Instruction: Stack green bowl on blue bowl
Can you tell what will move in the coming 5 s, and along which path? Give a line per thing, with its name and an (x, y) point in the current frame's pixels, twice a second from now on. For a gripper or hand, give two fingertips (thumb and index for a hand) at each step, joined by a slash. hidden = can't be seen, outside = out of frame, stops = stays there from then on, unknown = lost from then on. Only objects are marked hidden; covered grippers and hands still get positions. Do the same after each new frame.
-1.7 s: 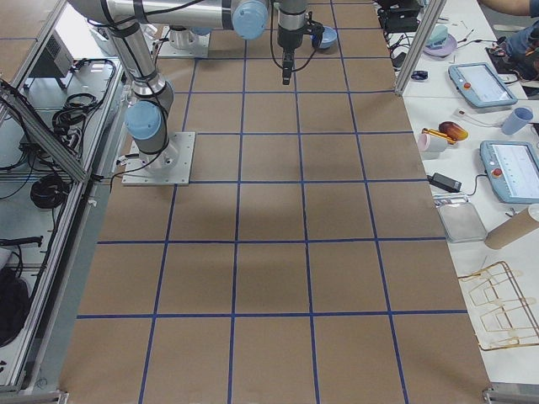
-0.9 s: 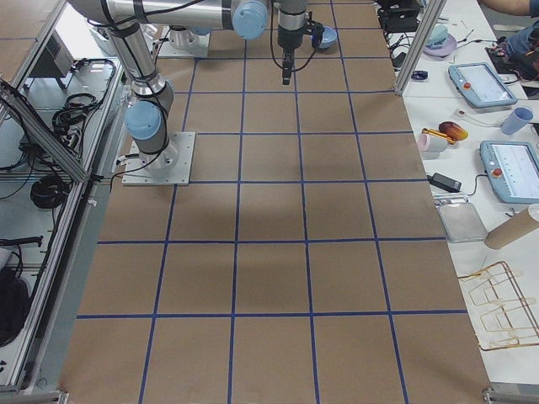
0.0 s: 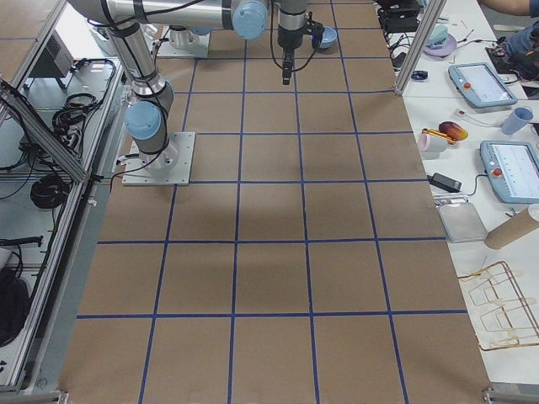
green bowl: hidden hidden hidden hidden hidden (323, 11) (326, 18) (326, 22) (327, 25) stops
right gripper: outside outside outside outside outside (323, 13)/(322, 11) (326, 20)/(325, 18) stops

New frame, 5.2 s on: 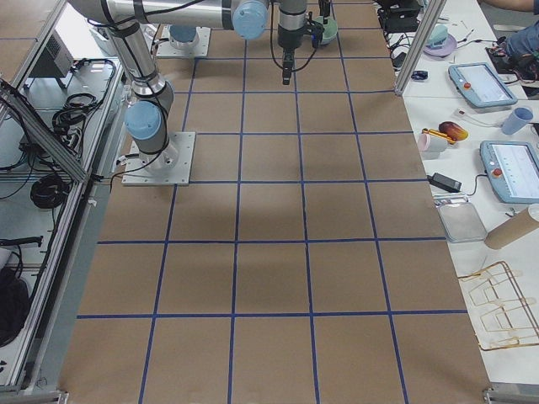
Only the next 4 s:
human hand: outside outside outside outside outside outside (531, 29)/(523, 35) (529, 38)/(522, 44) (527, 46)/(521, 53)

